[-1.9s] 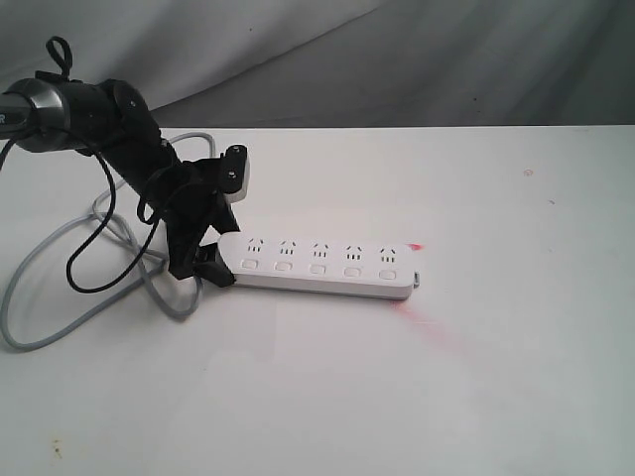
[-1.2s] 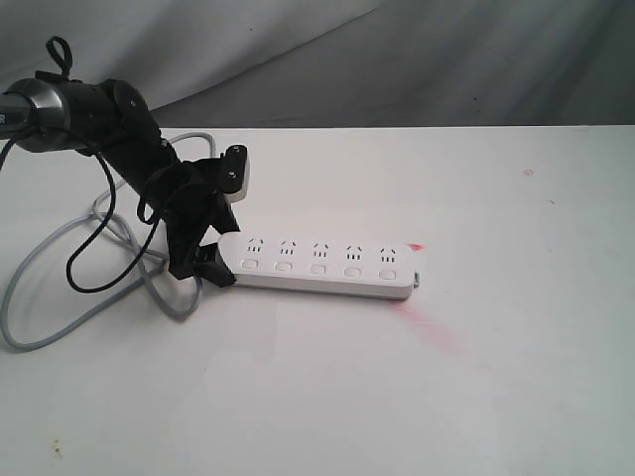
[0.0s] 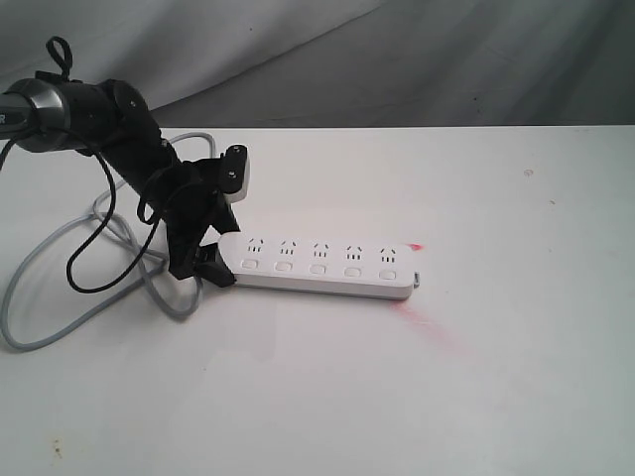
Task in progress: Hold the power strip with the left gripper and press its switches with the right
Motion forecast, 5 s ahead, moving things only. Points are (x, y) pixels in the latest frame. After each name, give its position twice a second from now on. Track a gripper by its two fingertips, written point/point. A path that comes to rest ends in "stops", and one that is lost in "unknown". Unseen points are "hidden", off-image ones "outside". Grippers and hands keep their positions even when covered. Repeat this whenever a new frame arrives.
robot's left gripper: (236, 239)/(229, 283) (236, 239)/(229, 283) (236, 239)/(229, 283) (236, 239)/(229, 283) (236, 239)/(229, 283) (236, 239)/(229, 283) (236, 239)/(229, 283) (238, 243)/(235, 286) (235, 243)/(236, 298) (187, 136)/(192, 206) (135, 40)/(173, 114)

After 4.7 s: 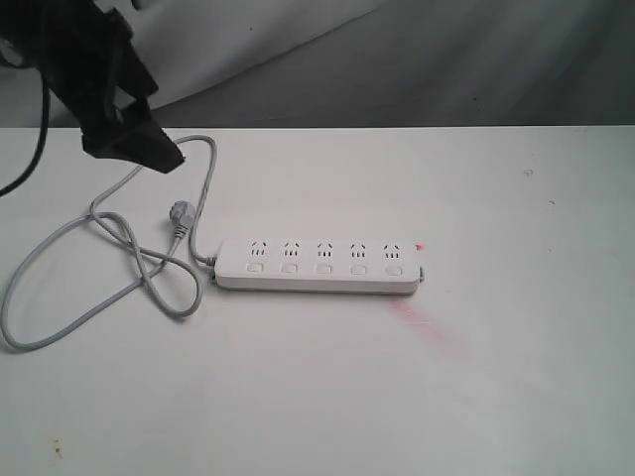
robot's left gripper: (153, 92)/(177, 164) (154, 22)/(198, 84) (189, 34)/(195, 41) (211, 19)/(211, 20) outside outside outside outside outside stops

